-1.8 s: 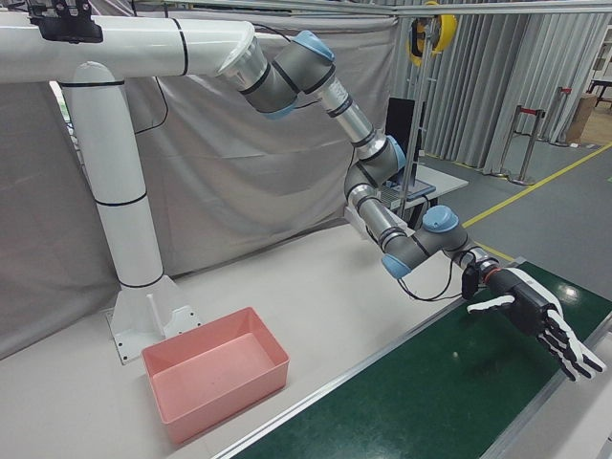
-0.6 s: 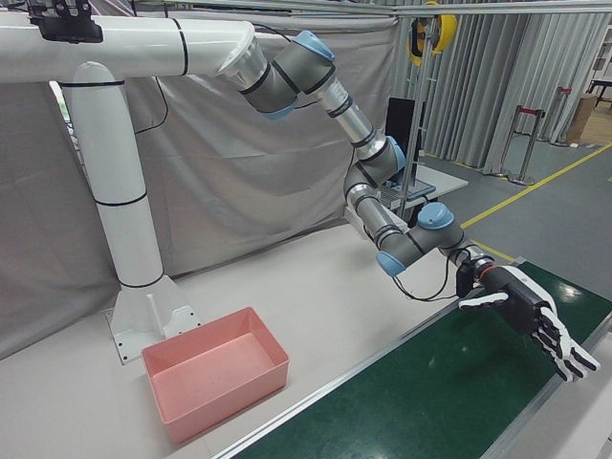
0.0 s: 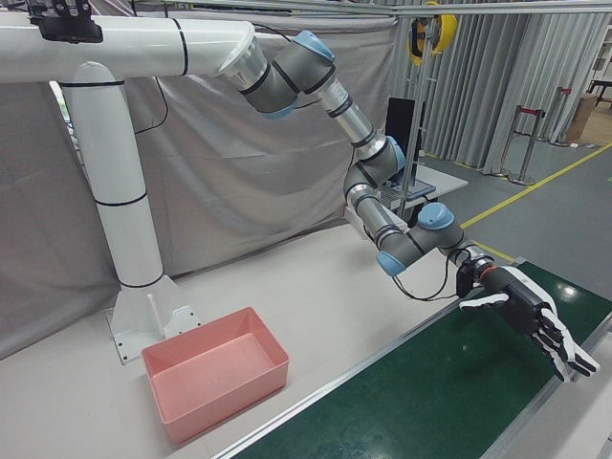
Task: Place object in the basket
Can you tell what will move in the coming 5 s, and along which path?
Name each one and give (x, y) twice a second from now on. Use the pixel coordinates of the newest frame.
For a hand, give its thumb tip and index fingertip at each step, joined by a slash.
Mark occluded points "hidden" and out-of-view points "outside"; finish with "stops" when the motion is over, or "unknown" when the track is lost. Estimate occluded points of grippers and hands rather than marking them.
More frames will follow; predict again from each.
orange drink bottle with yellow cap: hidden hidden hidden hidden hidden hidden hidden hidden (249, 457) (280, 448) (310, 440)
five-fingered robot hand: (460, 305)/(597, 369) (460, 306)/(598, 369) (460, 306)/(598, 369) (461, 305)/(599, 368) (461, 305)/(599, 368) (461, 304)/(599, 368) (461, 304)/(599, 368) (460, 305)/(599, 368) (456, 306)/(598, 374) (437, 316)/(578, 399) (417, 325)/(559, 424)

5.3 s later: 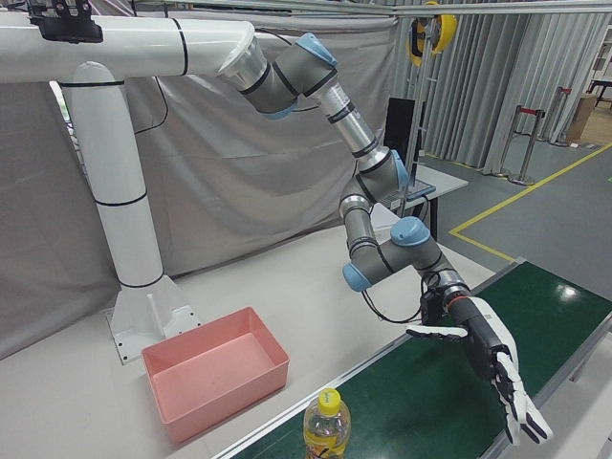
orange drink bottle with yellow cap: (326, 435) (346, 425) (365, 413) (386, 399) (405, 385) (412, 382) (404, 367) (372, 356) (301, 353) (230, 350) (195, 342)
five-fingered robot hand: (406, 330)/(548, 438) (399, 336)/(534, 448) (389, 340)/(517, 454) (378, 342)/(498, 456) (368, 345)/(476, 455) (366, 354)/(418, 409) (369, 351)/(400, 381) (346, 345)/(360, 362) (280, 333)/(283, 358) (213, 321)/(206, 354) (181, 308)/(165, 347)

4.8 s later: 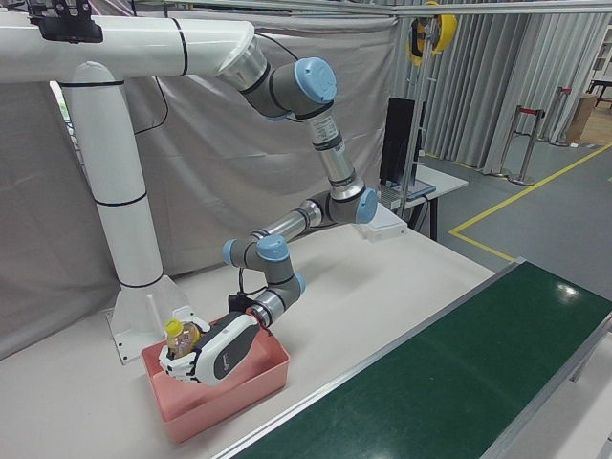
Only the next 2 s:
orange drink bottle with yellow cap: (190, 348) (201, 335) (211, 322) (222, 321) (229, 339)
five-fingered robot hand: (176, 315)/(163, 352) (188, 299)/(169, 339) (200, 284)/(176, 327) (211, 270)/(180, 323) (215, 263)/(179, 335)

